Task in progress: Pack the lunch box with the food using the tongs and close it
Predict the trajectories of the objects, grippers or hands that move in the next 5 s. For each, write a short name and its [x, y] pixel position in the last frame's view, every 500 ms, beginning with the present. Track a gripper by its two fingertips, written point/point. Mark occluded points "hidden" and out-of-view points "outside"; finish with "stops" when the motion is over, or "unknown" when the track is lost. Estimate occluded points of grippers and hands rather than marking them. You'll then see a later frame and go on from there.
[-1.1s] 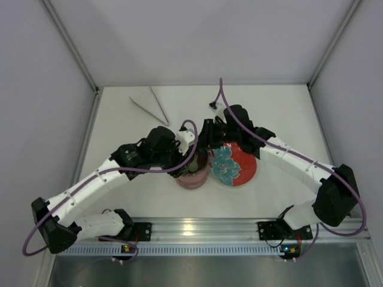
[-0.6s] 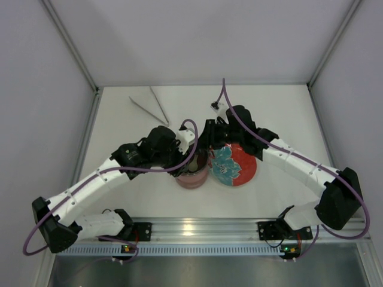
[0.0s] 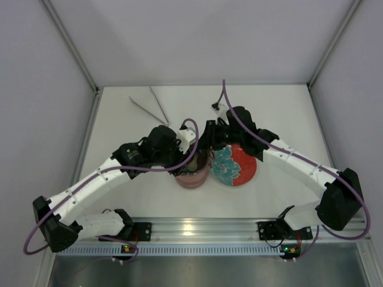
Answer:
robot's left gripper: [180, 161]/[187, 168] [181, 162]/[187, 168] [181, 162]/[187, 168] [181, 162]/[187, 168] [183, 161]/[189, 168] [184, 161]/[190, 168] [181, 162]/[187, 169] [153, 139]/[168, 140] [146, 147]/[161, 145] [149, 152]/[161, 150] [145, 158]/[156, 156]
robot's right gripper: [194, 146]/[198, 146] [207, 128]/[212, 128] [226, 152]/[226, 152] [218, 157]/[218, 157] [210, 155]/[211, 155] [218, 145]/[220, 145] [214, 140]/[216, 140] [200, 158]/[202, 158] [191, 159]/[193, 158] stops

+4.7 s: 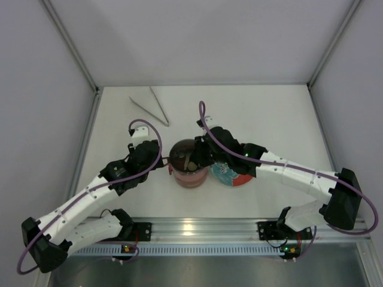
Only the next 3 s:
robot's left gripper: [146, 157]/[159, 155] [148, 158]/[156, 157] [158, 158]/[164, 157] [157, 157]/[165, 156] [144, 148]/[158, 145] [141, 128]/[159, 126] [136, 101]/[162, 99]
robot's right gripper: [190, 158]/[192, 158] [190, 158]/[191, 158] [190, 158]/[191, 157] [190, 157]/[191, 157] [190, 157]/[192, 156] [195, 138]/[217, 130] [256, 106]/[285, 109]

